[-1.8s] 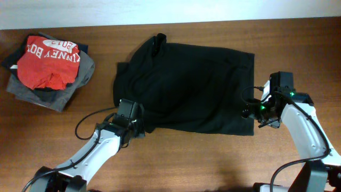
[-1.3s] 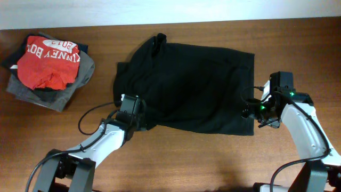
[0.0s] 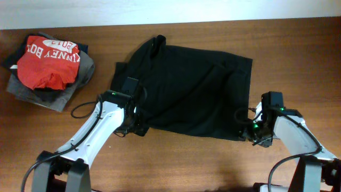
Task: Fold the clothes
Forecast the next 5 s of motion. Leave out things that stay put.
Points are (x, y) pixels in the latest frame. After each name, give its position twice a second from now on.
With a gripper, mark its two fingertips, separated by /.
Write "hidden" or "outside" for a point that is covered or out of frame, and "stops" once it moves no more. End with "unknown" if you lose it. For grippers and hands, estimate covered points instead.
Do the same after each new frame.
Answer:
robot's left gripper: (130, 129)/(131, 129) (125, 129)/(133, 129) (128, 136)/(136, 135) (135, 141)/(142, 141) (130, 140)/(140, 140) (133, 136)/(137, 135) (128, 141)/(128, 141) (122, 123)/(122, 123) (121, 120)/(121, 120) (130, 98)/(130, 98) (135, 96)/(135, 96)
robot's right gripper: (238, 136)/(252, 141) (242, 141)/(242, 141) (256, 134)/(256, 134) (257, 132)/(257, 132) (256, 132)/(257, 133) (256, 132)/(258, 133) (256, 134)/(256, 134) (260, 134)/(260, 134) (263, 127)/(263, 127) (260, 115)/(260, 115) (257, 108)/(257, 108)

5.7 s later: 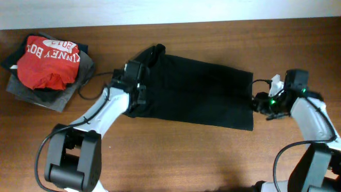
robot's left gripper: (126, 94)/(138, 95) (134, 45)/(148, 48) (151, 49)/(161, 55) (151, 53)/(161, 61) (151, 57)/(158, 62) (156, 57)/(162, 62) (155, 63)/(155, 63) (148, 51)/(148, 51) (149, 51)/(149, 51) (149, 51)/(149, 51) (146, 47)/(146, 47)
robot's right gripper: (250, 105)/(261, 109) (251, 71)/(264, 73) (251, 75)/(263, 77) (251, 76)/(263, 77) (251, 75)/(263, 77) (251, 75)/(263, 76) (251, 74)/(263, 76) (245, 79)/(256, 80) (238, 80)/(249, 81) (232, 80)/(238, 80) (240, 74)/(241, 74)

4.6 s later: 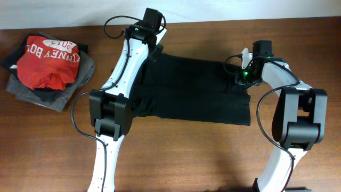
robot's left gripper: (149, 51)/(149, 51) (146, 46)/(146, 46) (144, 41)/(147, 43) (145, 38)/(152, 42) (136, 44)/(148, 50) (148, 53)/(148, 53) (145, 40)/(145, 40) (145, 41)/(145, 41) (145, 41)/(145, 41) (145, 40)/(145, 40) (140, 34)/(140, 34)
robot's right gripper: (232, 80)/(236, 80) (242, 71)/(243, 71) (243, 69)/(246, 70) (242, 69)/(247, 70) (242, 70)/(247, 71) (242, 70)/(247, 71) (240, 69)/(249, 70) (241, 73)/(248, 74) (241, 75)/(247, 76) (244, 76)/(245, 76) (250, 69)/(250, 69)

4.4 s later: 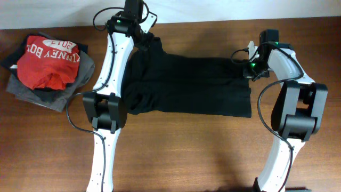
black t-shirt: (181, 84) (179, 85) (178, 86) (176, 87) (176, 88) (176, 89) (176, 90) (176, 90) (176, 90) (190, 91) (205, 91)
robot's left gripper: (145, 40)/(145, 40) (141, 33)/(141, 33) (131, 44)/(131, 44) (127, 50)/(127, 50) (134, 70)/(134, 70) (133, 90)/(137, 91) (115, 70)/(140, 77) (100, 48)/(127, 53) (100, 47)/(127, 53) (95, 44)/(123, 49) (71, 46)/(100, 48)
robot's right gripper: (244, 76)/(244, 76) (248, 71)/(249, 71) (253, 75)/(254, 75) (254, 84)/(255, 84) (249, 89)/(249, 89) (246, 88)/(253, 90) (243, 81)/(254, 83) (242, 91)/(256, 92) (242, 95)/(253, 97) (252, 98)/(253, 98) (284, 86)/(285, 87)

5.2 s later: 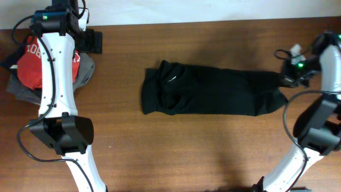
black t-shirt: (210, 90) (204, 90) (197, 89) (194, 89) (194, 89) (193, 89) (182, 87) (173, 85) (177, 84) (195, 85) (196, 87)
robot's left gripper: (69, 46)/(98, 48) (72, 46)/(101, 48) (87, 54)/(113, 54) (118, 83)/(137, 82) (129, 88)/(146, 86) (149, 86)/(163, 85) (141, 88)/(141, 88) (137, 76)/(138, 76) (156, 69)/(156, 69) (194, 75)/(194, 75) (196, 73)/(197, 73)
robot's right gripper: (274, 84)/(274, 84) (227, 80)/(228, 80) (211, 80)/(223, 79) (223, 67)/(236, 67) (223, 67)/(235, 68) (224, 68)/(234, 68) (228, 70)/(229, 70) (212, 90)/(212, 90) (210, 100)/(210, 100) (209, 100)/(209, 100) (239, 50)/(239, 50)

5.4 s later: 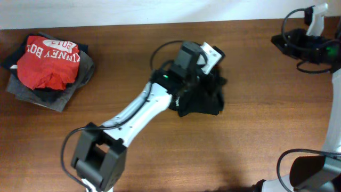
black t-shirt: (197, 88) (197, 89) (197, 89) (197, 89) (197, 89) (196, 88) (187, 84) (161, 75) stops
robot's left gripper: (211, 67)/(229, 82) (193, 44)/(214, 57) (166, 43)/(188, 56) (145, 52)/(171, 59) (178, 74)/(201, 85) (179, 89)/(199, 101) (160, 83)/(179, 94) (125, 74)/(145, 82) (152, 57)/(166, 77) (175, 73)/(183, 95) (168, 79)/(177, 99)
robot's right gripper: (274, 41)/(274, 41) (274, 47)/(276, 48) (235, 72)/(250, 76) (239, 77)/(261, 81) (246, 75)/(268, 80) stops

